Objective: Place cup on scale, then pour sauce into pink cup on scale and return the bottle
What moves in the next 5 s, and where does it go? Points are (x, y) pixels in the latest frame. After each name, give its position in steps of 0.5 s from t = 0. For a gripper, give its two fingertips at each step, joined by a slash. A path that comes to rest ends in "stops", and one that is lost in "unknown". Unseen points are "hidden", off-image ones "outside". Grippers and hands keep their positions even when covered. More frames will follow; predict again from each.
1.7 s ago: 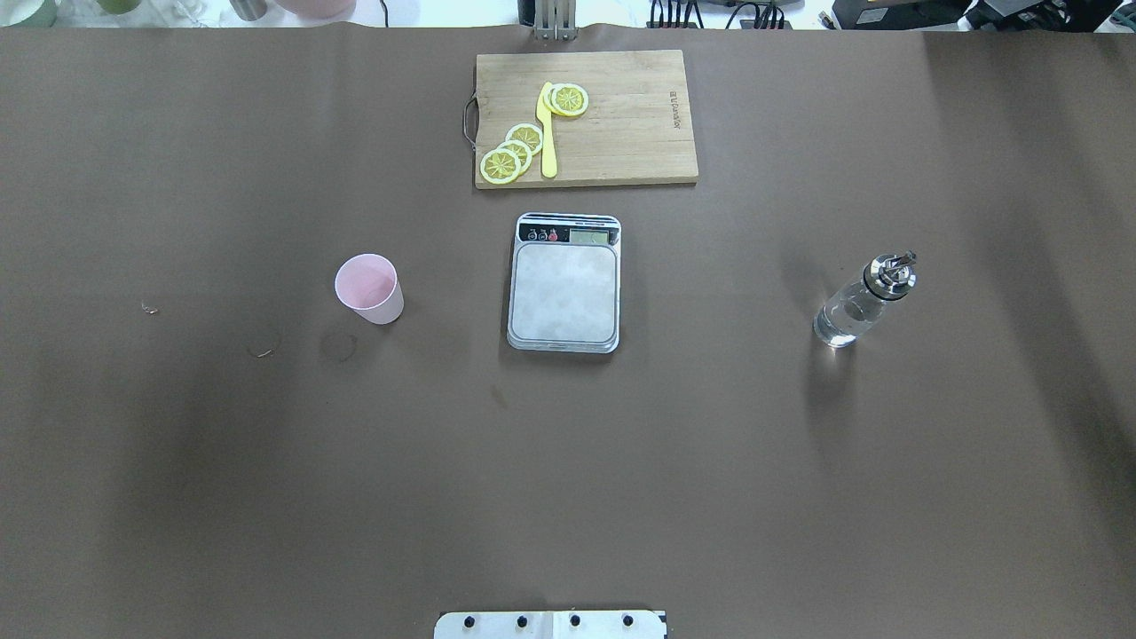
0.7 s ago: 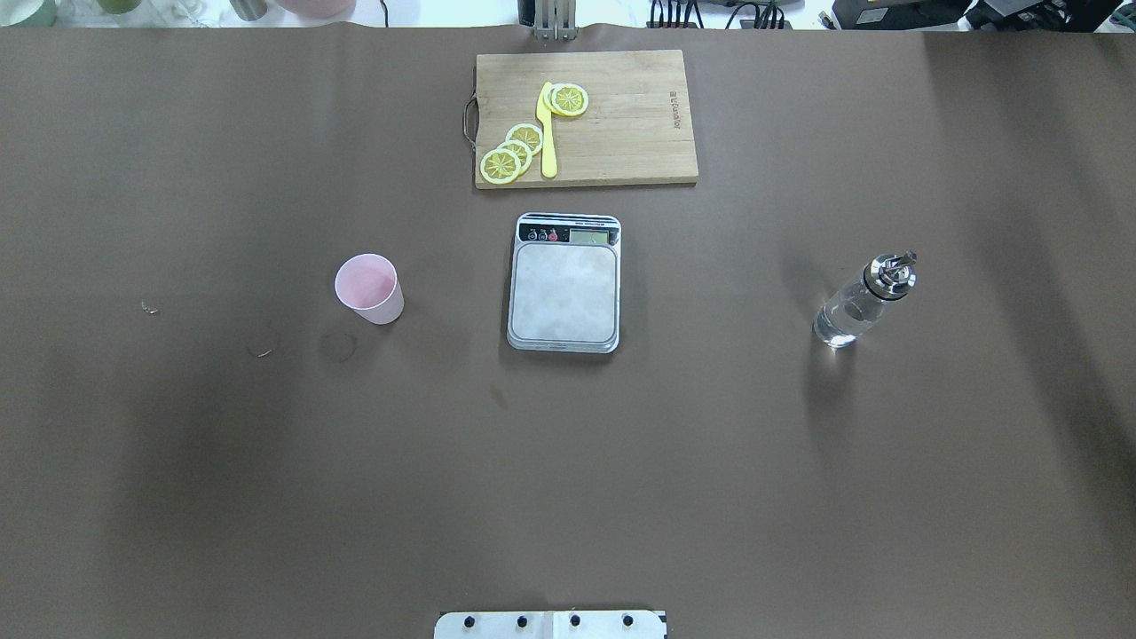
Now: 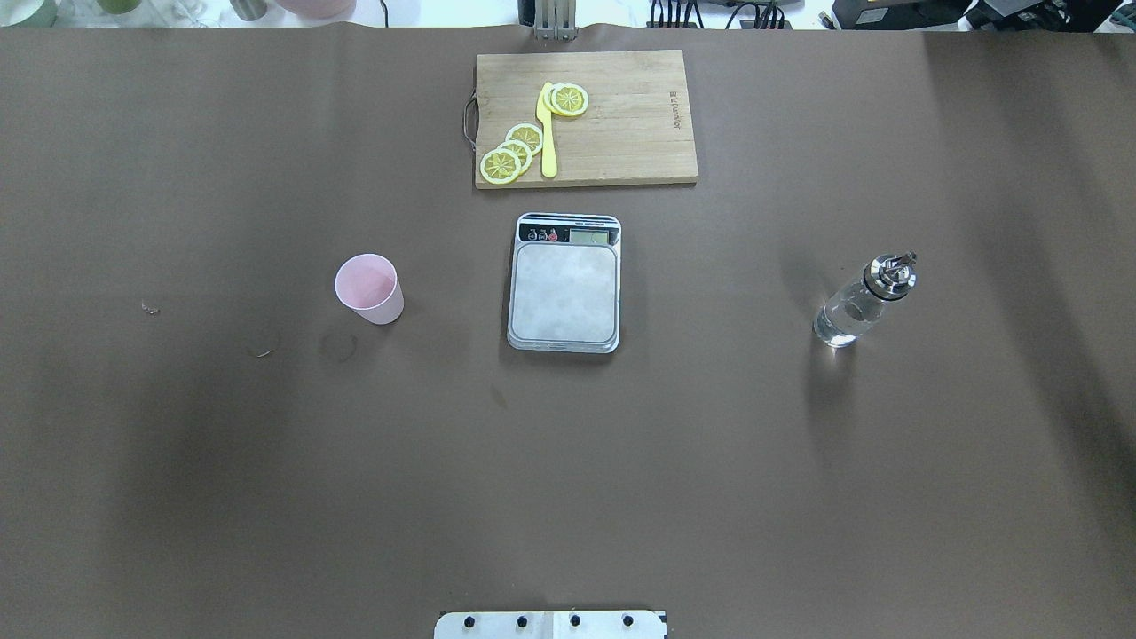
pink plastic cup: (369, 289) (369, 289) (369, 289) (369, 289) (369, 289) (369, 289) (369, 289) (369, 289) (370, 283) (390, 259) (447, 230)
robot's left gripper: outside outside outside (98, 185)/(177, 178) (261, 269)/(333, 259) (306, 291)/(374, 281) (304, 285)/(370, 276) (307, 283)/(364, 274) (338, 282)/(345, 281) (343, 256)/(345, 256) (413, 223)/(415, 223)
robot's right gripper: outside outside outside outside outside outside outside (1107, 144)/outside (1095, 149)/outside (1066, 158)/(1134, 138) (1004, 211)/(1068, 184)

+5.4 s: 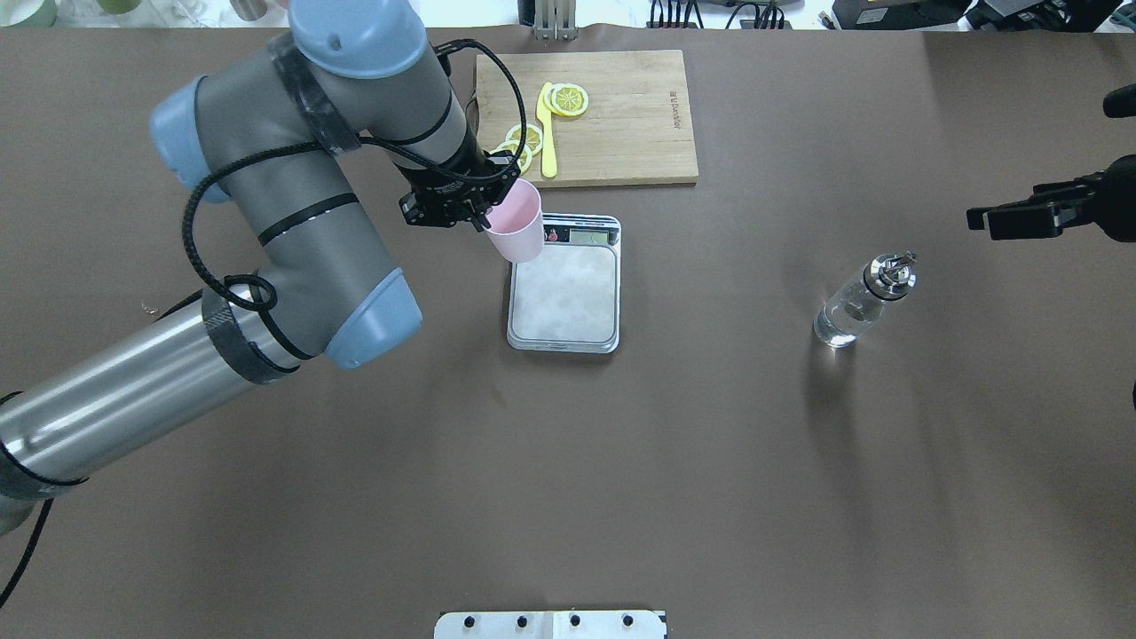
pink plastic cup: (515, 220) (531, 233) (547, 245) (563, 258) stops
robot's left gripper: (482, 224)/(483, 223) (526, 258)/(528, 257) (542, 257)/(543, 256) (534, 260)/(536, 259) (518, 268)/(557, 252) (484, 265)/(553, 240) (472, 260)/(540, 235) (449, 262)/(518, 241) (434, 264)/(503, 244) (429, 260)/(498, 240) (424, 261)/(493, 241)
robot's right gripper: (971, 219)/(1034, 196) (975, 239)/(1036, 215) (971, 246)/(1031, 220) (973, 251)/(1032, 222) (972, 253)/(1032, 224) (962, 285)/(1020, 256) (924, 323)/(983, 293) (899, 344)/(956, 314) (870, 344)/(924, 314) (855, 329)/(908, 299) (835, 323)/(888, 293)

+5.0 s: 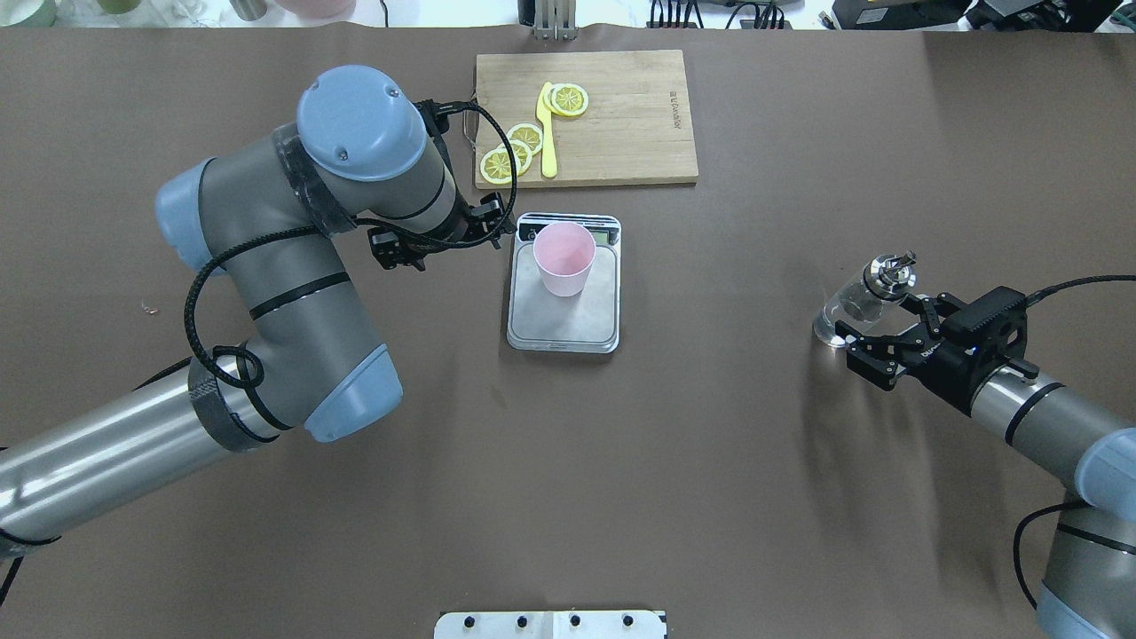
glass bottle with metal spout: (863, 304) (863, 304) (863, 304) (863, 304) (864, 302) (868, 295) (834, 250) (797, 201) (761, 156) (726, 157) (705, 171)
robot's left gripper: (425, 260)/(494, 241) (421, 262)/(490, 243) (421, 262)/(490, 243) (421, 263)/(489, 243) (421, 262)/(489, 243) (420, 262)/(489, 243) (404, 244)/(474, 226) (292, 188)/(367, 184) (174, 160)/(253, 161) (75, 128)/(157, 140) (65, 130)/(147, 142)
robot's right gripper: (836, 323)/(889, 293) (830, 321)/(880, 291) (838, 321)/(885, 292) (830, 314)/(877, 285) (830, 309)/(876, 282) (838, 298)/(875, 276) (829, 260)/(872, 234) (786, 194)/(834, 161) (737, 166)/(784, 128) (699, 175)/(737, 134) (684, 190)/(714, 149)

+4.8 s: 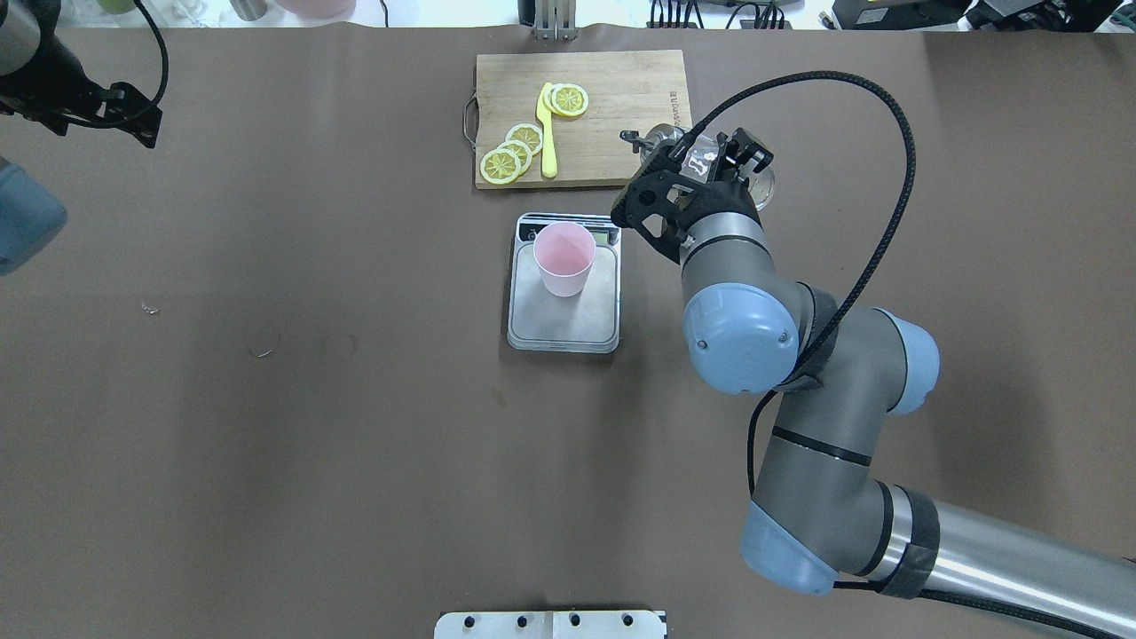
glass bottle with metal spout: (706, 165) (703, 181) (704, 187) (706, 192) (704, 193) (701, 193) (697, 193) (689, 185) (711, 170) (771, 165) (800, 178)
robot's right gripper: (685, 186)/(718, 144) (688, 193)/(713, 152) (694, 201)/(710, 162) (698, 205)/(709, 169) (701, 200)/(706, 165) (698, 202)/(701, 168) (689, 202)/(697, 167) (678, 197)/(698, 159) (715, 175)/(753, 136) (783, 171)/(835, 140) (800, 172)/(852, 157)

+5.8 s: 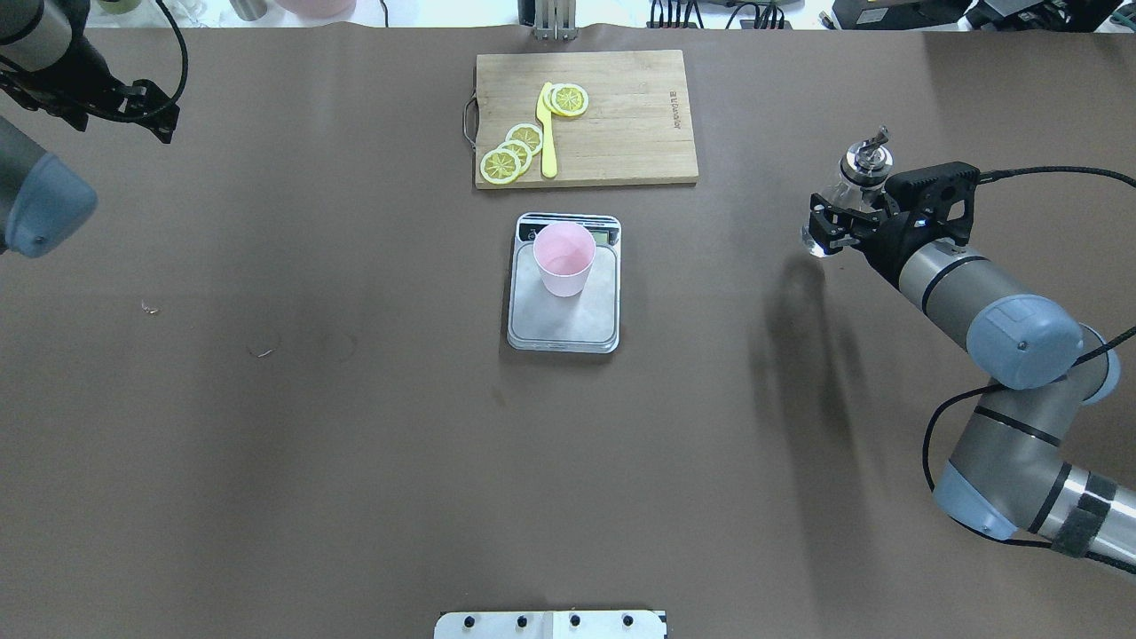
glass bottle with metal spout: (845, 199) (846, 203) (845, 210) (844, 215) (844, 221) (843, 225) (842, 226) (841, 233) (841, 243) stops
robot's right gripper: (814, 198)/(858, 189) (816, 202)/(860, 193) (816, 208)/(860, 199) (815, 215)/(858, 206) (815, 219)/(858, 210) (813, 224)/(855, 214) (810, 226)/(857, 214) (812, 230)/(873, 215) (829, 250)/(891, 235) (835, 272)/(896, 255) (876, 287)/(938, 268)

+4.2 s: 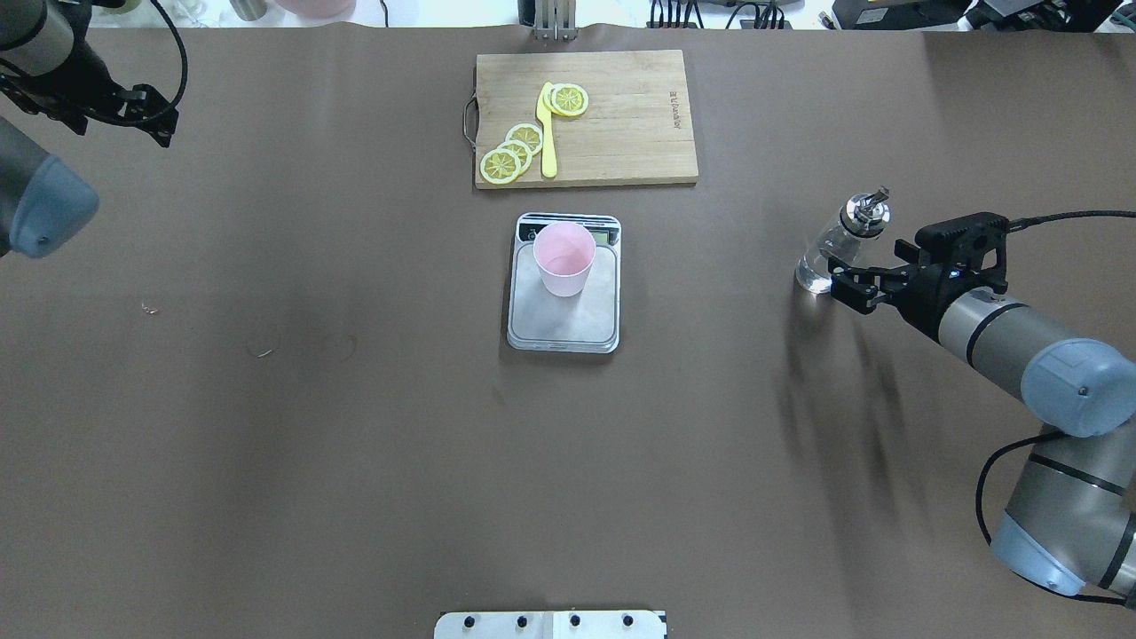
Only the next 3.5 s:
robot's left gripper: (86, 127)/(164, 140) (86, 128)/(164, 141) (85, 129)/(163, 142) (86, 126)/(164, 139) (29, 99)/(109, 111) outside outside outside
robot's right gripper: (830, 261)/(892, 245) (847, 288)/(908, 269) (918, 253)/(982, 239) (1040, 159)/(1111, 154) outside outside outside outside

